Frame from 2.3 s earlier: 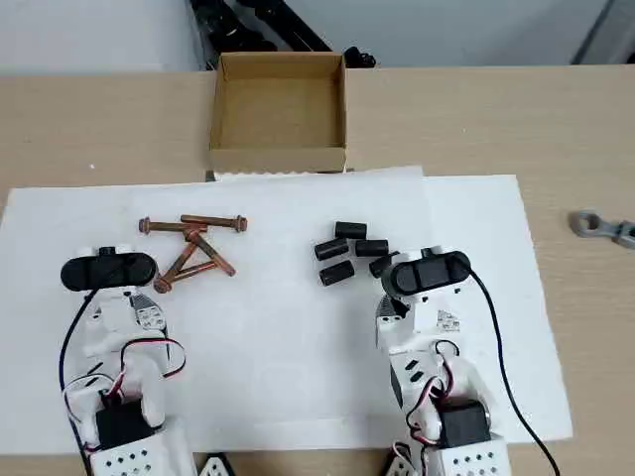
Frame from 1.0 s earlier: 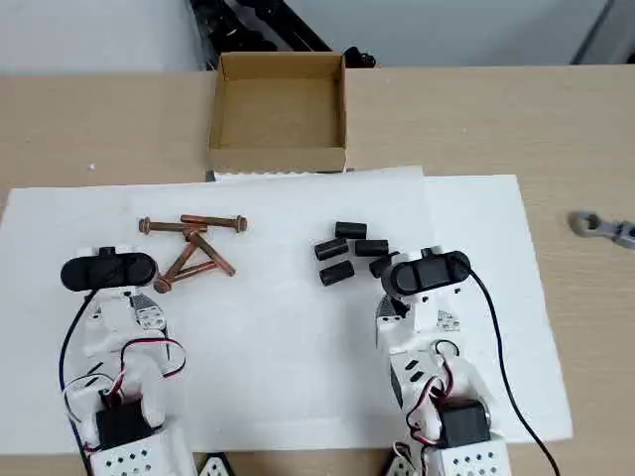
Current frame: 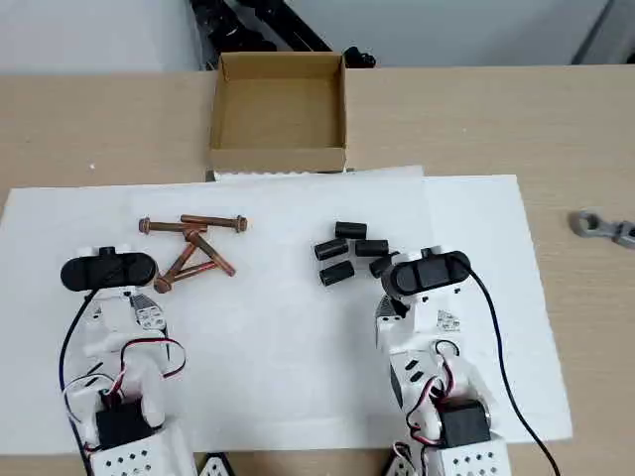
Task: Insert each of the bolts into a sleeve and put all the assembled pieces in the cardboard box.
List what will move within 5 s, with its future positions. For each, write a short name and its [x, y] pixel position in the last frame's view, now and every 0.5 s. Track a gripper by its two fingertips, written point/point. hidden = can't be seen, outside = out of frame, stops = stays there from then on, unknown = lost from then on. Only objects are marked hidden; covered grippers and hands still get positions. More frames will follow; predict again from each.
left gripper: [125, 280]/[133, 279] [125, 280]/[133, 279] [125, 280]/[133, 279] [125, 280]/[133, 279] [125, 280]/[133, 279] [125, 280]/[133, 279] [125, 280]/[133, 279] [125, 280]/[133, 279] [120, 283]/[128, 282] [115, 285]/[123, 284] [110, 286]/[118, 284]

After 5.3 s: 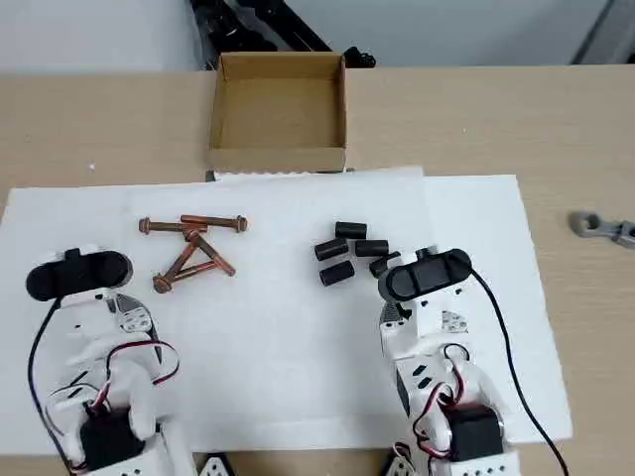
left gripper: [105, 286]/[113, 284] [102, 284]/[110, 282] [100, 284]/[108, 282] [100, 284]/[108, 282] [100, 284]/[108, 282] [100, 284]/[108, 283] [99, 284]/[108, 283] [100, 283]/[108, 282] [100, 272]/[109, 271] [95, 245]/[113, 240] [106, 214]/[134, 203]
right gripper: [388, 296]/[396, 293] [390, 284]/[398, 281] [391, 276]/[399, 273] [392, 276]/[401, 273] [393, 275]/[402, 272] [394, 275]/[403, 272] [394, 275]/[403, 272] [394, 276]/[403, 273] [397, 288]/[406, 285] [386, 290]/[394, 287] [369, 283]/[378, 279]

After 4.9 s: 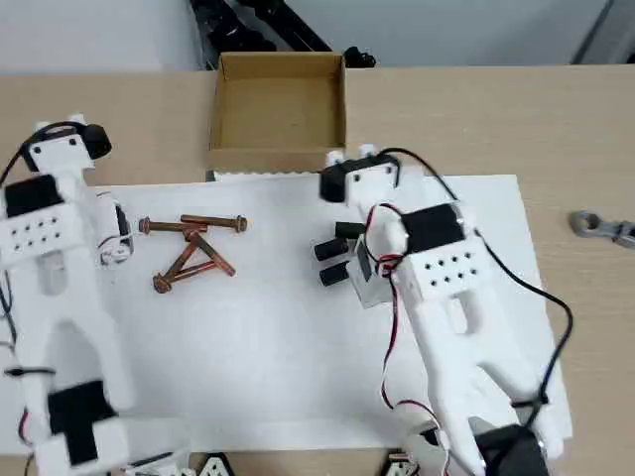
copper bolt: [210, 253] [210, 253] [210, 253] [216, 235] [222, 217] [216, 190] [180, 180] [123, 229] [89, 273] [94, 274] [100, 274]
left gripper: [89, 216]/[117, 206] [171, 205]/[203, 192] [189, 248]/[211, 235] [200, 229]/[219, 221] [212, 211]/[227, 208] [210, 184]/[222, 184] [172, 173]/[189, 173] [113, 219]/[136, 218] [80, 262]/[102, 261] [84, 264]/[107, 264] [88, 265]/[111, 265]
right gripper: [369, 285]/[378, 281] [368, 278]/[377, 274] [378, 274]/[387, 270] [378, 272]/[387, 268] [378, 271]/[387, 267] [375, 267]/[384, 263] [359, 268]/[369, 260] [341, 279]/[350, 260] [338, 282]/[342, 255] [335, 277]/[337, 252] [333, 272]/[335, 250]

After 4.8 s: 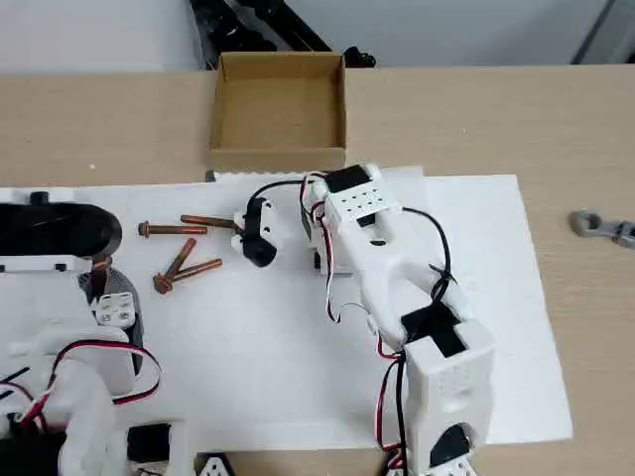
copper bolt: [99, 274] [100, 275] [100, 275] [100, 275] [98, 271] [110, 234] [189, 217] [239, 214] [281, 214] [288, 218] [278, 214]
black sleeve: hidden hidden hidden hidden [351, 224] [322, 252] [289, 275] [289, 275] [290, 276] hidden [290, 276]
left gripper: [87, 265]/[110, 265] [88, 266]/[111, 266] [88, 266]/[111, 266] [88, 266]/[111, 266] [86, 262]/[110, 262] [97, 215]/[120, 215] [182, 191]/[203, 194] [234, 186]/[256, 189] [281, 183]/[301, 187] [288, 189]/[308, 194] [278, 184]/[297, 188]
right gripper: [333, 273]/[334, 249] [332, 272]/[335, 251] [327, 266]/[333, 252] [313, 254]/[320, 239] [331, 240]/[349, 224] [307, 259]/[331, 242] [275, 281]/[300, 263] stops

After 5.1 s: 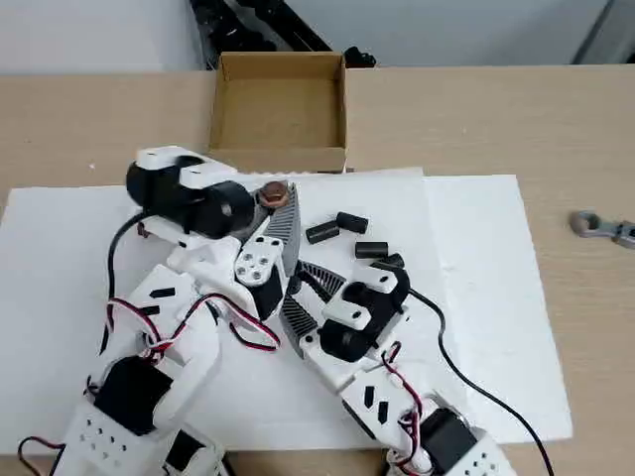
copper bolt: [276, 212] [283, 216] hidden hidden hidden hidden [291, 126] [299, 123] [308, 121] [316, 118] [317, 122]
black sleeve: [290, 276] [290, 276] hidden hidden hidden hidden [292, 143] hidden hidden hidden [317, 117]
left gripper: [275, 182]/[295, 186] [283, 186]/[303, 191] [286, 192]/[310, 199] [287, 200]/[317, 209] [288, 207]/[324, 219] [229, 204]/[265, 213] [130, 194]/[163, 195] [125, 207]/[157, 204] [121, 219]/[151, 213] [116, 231]/[145, 222] [134, 203]/[169, 195]
right gripper: [277, 281]/[300, 262] [278, 282]/[302, 263] [280, 284]/[303, 264] [281, 285]/[305, 265] [283, 287]/[306, 266] [282, 234]/[305, 217] [278, 144]/[302, 133] [288, 136]/[310, 127] [298, 127]/[319, 121] [309, 119]/[327, 115] [323, 117]/[350, 112]

